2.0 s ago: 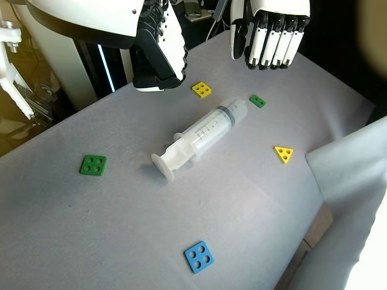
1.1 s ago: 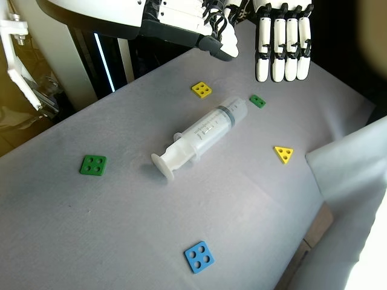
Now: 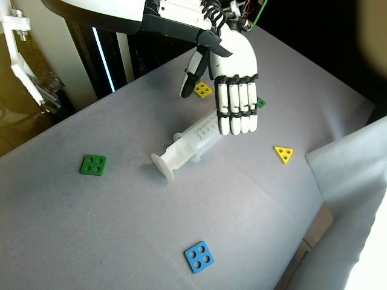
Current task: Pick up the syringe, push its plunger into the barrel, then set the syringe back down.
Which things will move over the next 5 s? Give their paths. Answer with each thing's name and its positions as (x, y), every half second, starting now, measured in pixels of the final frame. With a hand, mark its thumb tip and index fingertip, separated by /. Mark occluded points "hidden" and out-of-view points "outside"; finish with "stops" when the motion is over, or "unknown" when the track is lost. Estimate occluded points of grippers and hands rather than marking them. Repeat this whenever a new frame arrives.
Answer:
large clear plastic syringe: (202, 136) (202, 136) (202, 136) (202, 136) (202, 136) (199, 134) (190, 132) (196, 128) (205, 123) (208, 121) (211, 121)
left robot hand: (178, 7)/(227, 37) (178, 7)/(228, 37) (178, 7)/(230, 37) (178, 7)/(229, 37) (178, 6)/(229, 36) (180, 4)/(235, 45) (180, 1)/(240, 51) (168, 0)/(234, 61) (148, 20)/(194, 127) (126, 76)/(154, 172) (132, 101)/(152, 171)
right robot hand: (183, 96)/(224, 134) (186, 106)/(219, 144) (191, 116)/(220, 155) (193, 119)/(223, 157) (198, 121)/(223, 155) (197, 120)/(218, 148) (192, 117)/(212, 145) (200, 110)/(221, 141) (206, 105)/(232, 138) (208, 103)/(235, 137) (210, 102)/(238, 136)

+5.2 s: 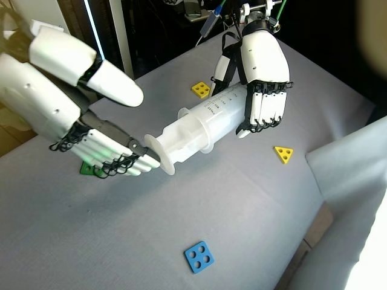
large clear plastic syringe: (212, 120) (225, 121) (234, 118) (242, 115) (240, 113) (230, 112) (224, 113) (215, 118) (205, 121) (204, 128) (208, 137)
left robot hand: (141, 100)/(159, 163) (169, 102)/(180, 167) (190, 95)/(198, 159) (209, 86)/(214, 150) (206, 88)/(214, 156) (187, 96)/(202, 172) (174, 76)/(212, 146) (173, 60)/(224, 110) (177, 36)/(230, 68) (178, 20)/(230, 49) (176, 17)/(226, 47)
right robot hand: (211, 101)/(240, 136) (218, 103)/(250, 135) (223, 103)/(255, 135) (227, 103)/(259, 134) (224, 101)/(255, 134) (217, 99)/(246, 135) (216, 100)/(241, 136) (210, 105)/(230, 138) (199, 109)/(216, 140) (189, 108)/(215, 144) (178, 105)/(221, 150)

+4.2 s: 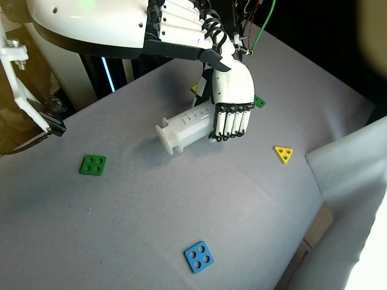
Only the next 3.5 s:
large clear plastic syringe: (202, 122) (206, 131) (210, 141) (216, 154) (222, 166) (224, 171) stops
left robot hand: (178, 21)/(232, 50) (177, 19)/(228, 48) (176, 16)/(225, 47) (175, 15)/(224, 47) (172, 10)/(212, 41) (164, 21)/(189, 54) (156, 34)/(175, 59) (151, 36)/(171, 62)
right robot hand: (195, 110)/(212, 141) (184, 107)/(218, 146) (174, 104)/(224, 152) (174, 97)/(236, 151) (184, 80)/(226, 129) (199, 41)/(214, 65) (208, 13)/(225, 38) (204, 6)/(221, 31)

